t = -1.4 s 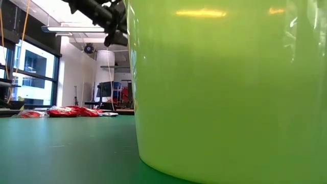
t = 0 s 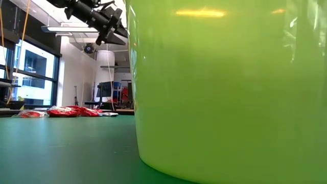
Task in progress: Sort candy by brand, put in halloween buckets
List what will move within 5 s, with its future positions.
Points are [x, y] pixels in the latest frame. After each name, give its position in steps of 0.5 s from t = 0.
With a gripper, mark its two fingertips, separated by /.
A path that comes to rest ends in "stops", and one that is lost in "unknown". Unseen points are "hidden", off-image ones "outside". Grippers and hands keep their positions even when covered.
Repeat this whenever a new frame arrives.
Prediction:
robot's left gripper: [126, 44]/[131, 38] [134, 40]/[139, 31] [139, 34]/[145, 23] [139, 35]/[144, 24] [136, 39]/[142, 29] [134, 41]/[140, 32] [132, 45]/[138, 36] [126, 50]/[131, 43] [125, 51]/[130, 44] [75, 81]/[83, 80] [45, 107]/[50, 110]
robot's right gripper: [217, 90]/[217, 90] [231, 89]/[231, 89] [236, 99]/[237, 100] [230, 94]/[236, 98] [228, 113]/[235, 115] [229, 121]/[236, 122] [224, 98]/[225, 98] [217, 12]/[217, 12] [187, 2]/[186, 23] [188, 17]/[189, 34] [187, 28]/[190, 43]

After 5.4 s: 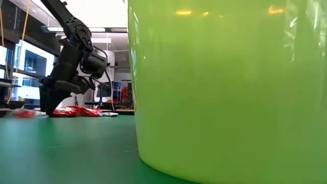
red candy in clear wrapper: [21, 113] [22, 114] [24, 112] [50, 89] hidden hidden hidden hidden hidden hidden hidden
robot's left gripper: [43, 110]/[47, 113] [35, 108]/[38, 111] [28, 114]/[30, 117] [54, 97]/[54, 97] outside [158, 17]/[155, 2] [141, 33]/[140, 18] [124, 56]/[128, 44] stops
robot's right gripper: [188, 29]/[190, 44] [188, 30]/[190, 44] [187, 31]/[190, 45] [192, 27]/[192, 42] [216, 26]/[216, 38] [222, 23]/[220, 37] [234, 48]/[236, 56] [251, 92]/[264, 92] [260, 112]/[273, 108] [263, 118]/[275, 112] [275, 119]/[276, 118]

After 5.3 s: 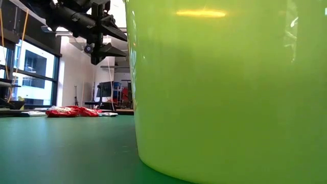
robot's left gripper: [126, 55]/[128, 41] [127, 54]/[130, 41] [127, 55]/[130, 42] [127, 55]/[130, 42] [127, 56]/[131, 44] [126, 58]/[131, 47] [126, 58]/[131, 47] [112, 58]/[118, 52] [64, 94]/[68, 97] [58, 104]/[60, 106] [58, 107]/[59, 108]
robot's right gripper: [270, 112]/[270, 112] [269, 93]/[269, 93] [280, 113]/[293, 111] [282, 120]/[292, 118] [270, 99]/[271, 99] [210, 31]/[210, 31] [189, 23]/[189, 31] [191, 36]/[194, 48] [191, 43]/[195, 53] [191, 43]/[195, 53] [192, 39]/[195, 50]

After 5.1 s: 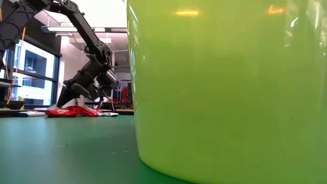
white candy in clear wrapper: [58, 108] [82, 81] [114, 45] [112, 107] [111, 117] [111, 117] [110, 117] hidden hidden hidden hidden
robot's left gripper: [58, 106]/[58, 106] [74, 78]/[74, 78] [109, 38]/[109, 38] [136, 15]/[136, 15] [109, 76]/[109, 73] [110, 95]/[122, 90] [106, 119]/[122, 117] [112, 95]/[113, 94] [140, 8]/[140, 7] [167, 19]/[164, 5] [128, 55]/[128, 44]
robot's right gripper: [192, 40]/[195, 50] [194, 33]/[197, 44] [207, 27]/[212, 36] [211, 31]/[215, 38] [212, 32]/[217, 39] [212, 35]/[218, 42] [212, 37]/[218, 42] [215, 39]/[220, 43] [222, 42]/[226, 45] [225, 46]/[229, 49] [242, 62]/[252, 65]

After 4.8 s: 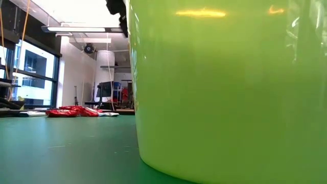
robot's left gripper: [142, 39]/[138, 25] [119, 64]/[120, 54] [116, 67]/[116, 58] [116, 70]/[118, 63] [116, 71]/[120, 64] [115, 72]/[120, 66] [115, 72]/[120, 66] [92, 81]/[98, 80] [58, 106]/[63, 109] [54, 112]/[57, 115] [81, 83]/[81, 83]
robot's right gripper: [231, 49]/[236, 51] [249, 88]/[265, 90] [267, 113]/[283, 111] [267, 123]/[277, 121] [269, 99]/[270, 99] [203, 25]/[204, 26] [178, 20]/[180, 41] [178, 24]/[180, 40] [178, 34]/[181, 46] [178, 35]/[182, 47] [203, 45]/[204, 54]

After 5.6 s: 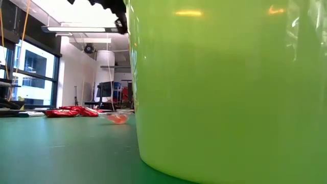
orange candy in clear wrapper: [117, 118] [118, 119] [118, 119] [119, 118] [119, 118] [119, 118] [114, 116] [91, 113] [107, 36] hidden hidden
robot's left gripper: [143, 3]/[143, 3] [108, 61]/[108, 57] [122, 101]/[128, 91] [124, 122]/[130, 117] [112, 92]/[112, 92] [114, 106]/[116, 97] [117, 123]/[128, 114] [104, 122]/[106, 122] [123, 23]/[123, 22] [170, 17]/[167, 9] [140, 54]/[139, 43]
robot's right gripper: [210, 52]/[213, 57] [210, 52]/[213, 58] [206, 51]/[210, 56] [205, 50]/[208, 56] [204, 50]/[208, 56] [203, 50]/[208, 56] [203, 50]/[208, 56] [203, 50]/[208, 56] [202, 50]/[207, 56] [203, 50]/[207, 56] [217, 65]/[222, 69]

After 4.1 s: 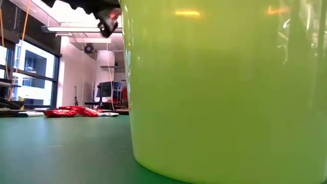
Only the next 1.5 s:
robot's left gripper: [129, 11]/[128, 9] [173, 18]/[169, 6] [134, 59]/[134, 48] [125, 63]/[130, 52]
robot's right gripper: [202, 50]/[207, 56] [204, 51]/[208, 56] [224, 76]/[230, 79] [234, 113]/[246, 114]

